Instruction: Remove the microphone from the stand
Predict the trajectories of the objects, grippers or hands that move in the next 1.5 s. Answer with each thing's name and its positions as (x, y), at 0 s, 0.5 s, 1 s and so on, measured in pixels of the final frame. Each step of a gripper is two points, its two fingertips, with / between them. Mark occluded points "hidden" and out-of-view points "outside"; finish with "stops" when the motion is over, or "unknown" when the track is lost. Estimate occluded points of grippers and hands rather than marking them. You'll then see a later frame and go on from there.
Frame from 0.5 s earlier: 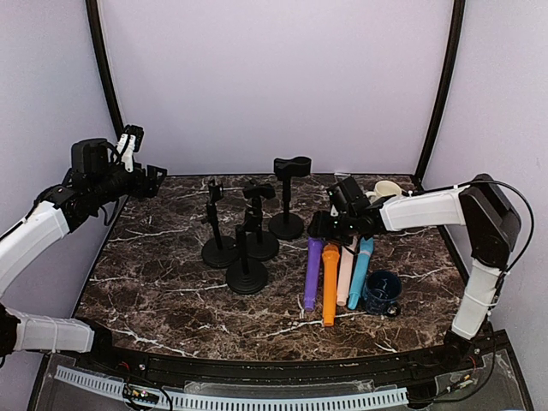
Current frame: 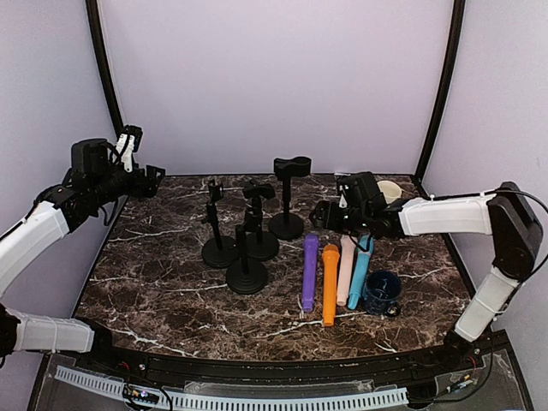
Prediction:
robot's left gripper: (137, 166)/(163, 172) (132, 202)/(161, 201) (106, 221)/(130, 212) (107, 226)/(131, 218)
robot's right gripper: (311, 216)/(335, 222) (358, 177)/(385, 184) (426, 204)/(451, 215) (433, 214)/(461, 223)

